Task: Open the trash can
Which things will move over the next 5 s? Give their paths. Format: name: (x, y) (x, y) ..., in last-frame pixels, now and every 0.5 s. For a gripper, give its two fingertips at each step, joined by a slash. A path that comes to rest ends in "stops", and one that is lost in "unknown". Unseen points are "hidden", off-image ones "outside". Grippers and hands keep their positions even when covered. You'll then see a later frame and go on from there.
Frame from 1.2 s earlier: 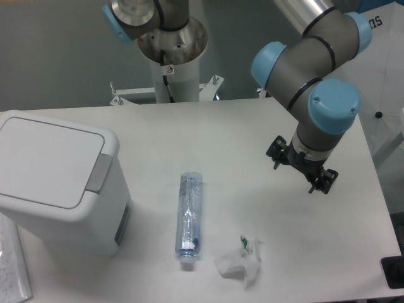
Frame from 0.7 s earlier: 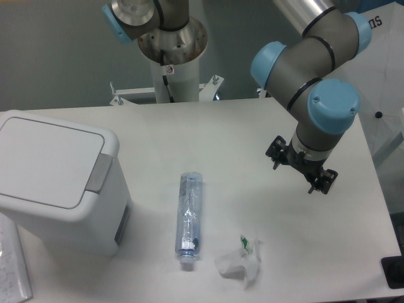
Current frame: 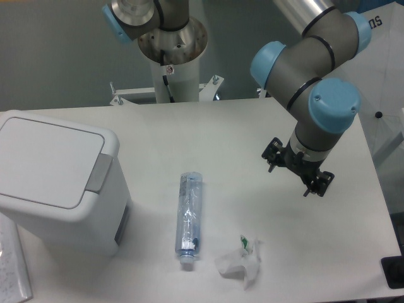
white trash can lid: (47, 162) (47, 162) (47, 162) (47, 162) (47, 162) (47, 162) (47, 162) (44, 160) (28, 148) (13, 136) (4, 129)
gripper: (307, 191)/(274, 169) (286, 200)/(247, 185) (227, 210)/(188, 193) (191, 186)/(150, 167) (154, 181)/(110, 159) (145, 197)/(103, 175) (145, 199)/(103, 178) (144, 199)/(102, 178) (145, 201)/(103, 180) (159, 198)/(115, 176) (240, 197)/(194, 181)

